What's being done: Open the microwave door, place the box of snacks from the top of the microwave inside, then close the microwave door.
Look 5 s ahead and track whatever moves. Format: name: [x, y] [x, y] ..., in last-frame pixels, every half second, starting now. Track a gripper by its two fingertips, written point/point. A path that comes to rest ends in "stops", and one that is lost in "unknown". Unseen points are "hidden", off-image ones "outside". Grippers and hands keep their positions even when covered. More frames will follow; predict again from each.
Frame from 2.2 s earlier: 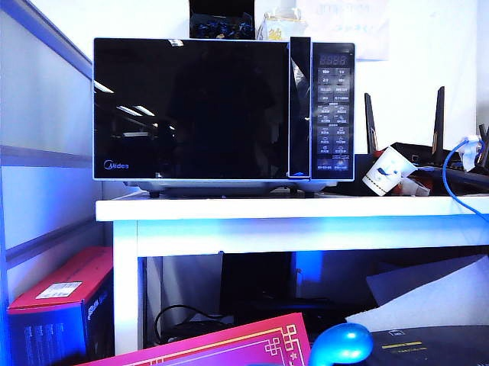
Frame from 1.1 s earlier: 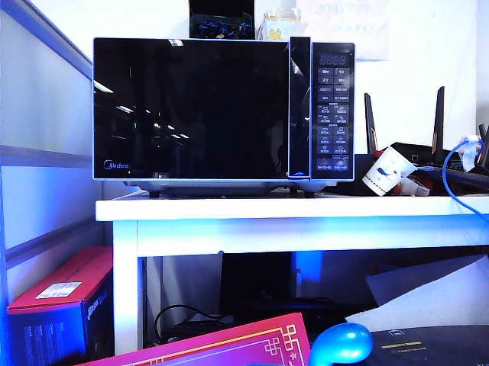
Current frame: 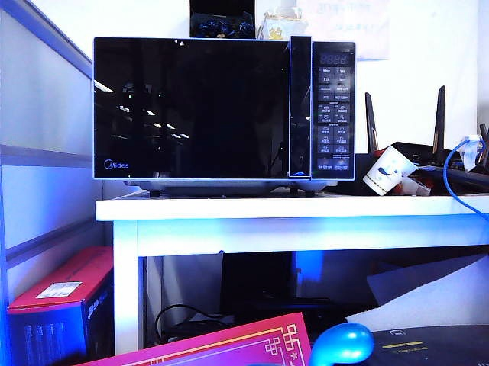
robot's right gripper: outside outside [328, 34]/[333, 35] [286, 37]/[322, 45] [274, 72]/[309, 77] [287, 85]/[313, 88] [289, 88]/[305, 90] [288, 88]/[306, 88] [273, 77]/[304, 79] [269, 37]/[307, 42] outside

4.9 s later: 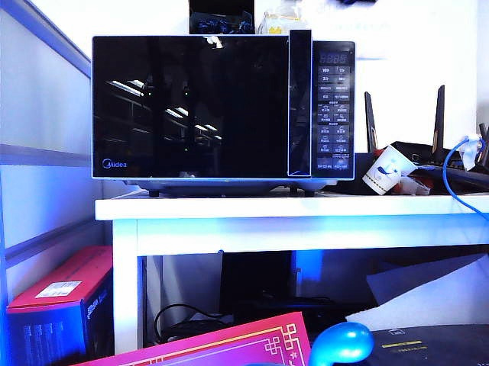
robot's right gripper: outside outside [314, 31]/[330, 52] [294, 15]/[303, 42] outside/[300, 31] outside/[326, 17] [304, 20]/[321, 34] [308, 29]/[328, 41] [315, 48]/[335, 53] [295, 44]/[312, 52] [295, 21]/[304, 42]

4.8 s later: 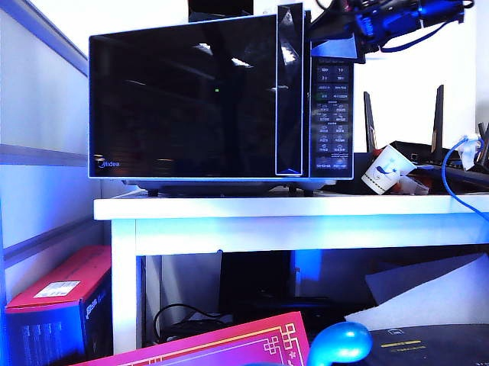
black microwave door: [199, 100] [195, 96] [195, 95] [194, 94] [192, 92] [188, 90] [181, 88] [172, 85] [146, 83] [123, 82] [84, 82]
robot's left gripper: outside outside outside outside outside [200, 11]/[200, 11] [203, 10]/[203, 10] outside outside outside outside
robot's right gripper: [295, 32]/[307, 48] [294, 2]/[298, 28] outside/[294, 13] outside/[293, 8] outside/[291, 3] outside outside outside outside outside outside

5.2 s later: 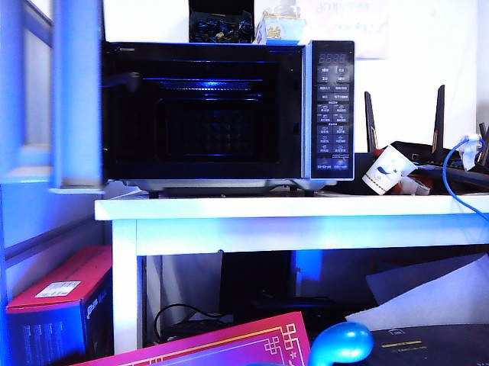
black microwave door: [65, 82] [49, 83] [46, 84] [51, 84] stops
white snack box: [281, 27] [281, 27] [281, 27] [281, 27] [281, 27] [281, 27] [281, 27] [281, 27] [280, 27] [278, 20] [281, 2]
robot's right gripper: outside outside outside outside outside outside/[304, 2] outside [254, 28]/[295, 29] [257, 35]/[290, 36] [263, 31]/[289, 31] outside

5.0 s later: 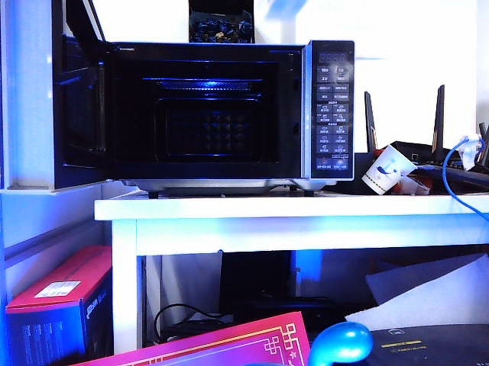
white snack box: [281, 2] [256, 0] [233, 13] [234, 55] [220, 104] [218, 115] [213, 124] [206, 129] [205, 138] [205, 147] [206, 148]
robot's right gripper: outside outside outside [230, 39]/[253, 48] [214, 102]/[236, 107] [219, 136]/[242, 137] [206, 132]/[230, 133] [197, 134]/[220, 135] [197, 146]/[220, 146] [191, 147]/[227, 147] [193, 133]/[230, 135]

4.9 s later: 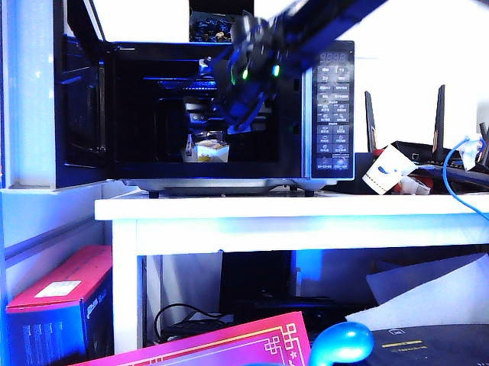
black microwave door: [52, 84] [52, 84] [52, 84] [53, 84] [62, 82] [150, 84] [186, 91] [199, 99] [201, 105] stops
robot's left gripper: outside outside outside outside [68, 1]/[68, 1] [122, 4]/[122, 4] outside outside outside [262, 27]/[262, 27] [254, 27]/[254, 27]
robot's right gripper: [191, 133]/[228, 134] [202, 97]/[244, 103] outside outside outside outside outside outside outside stops

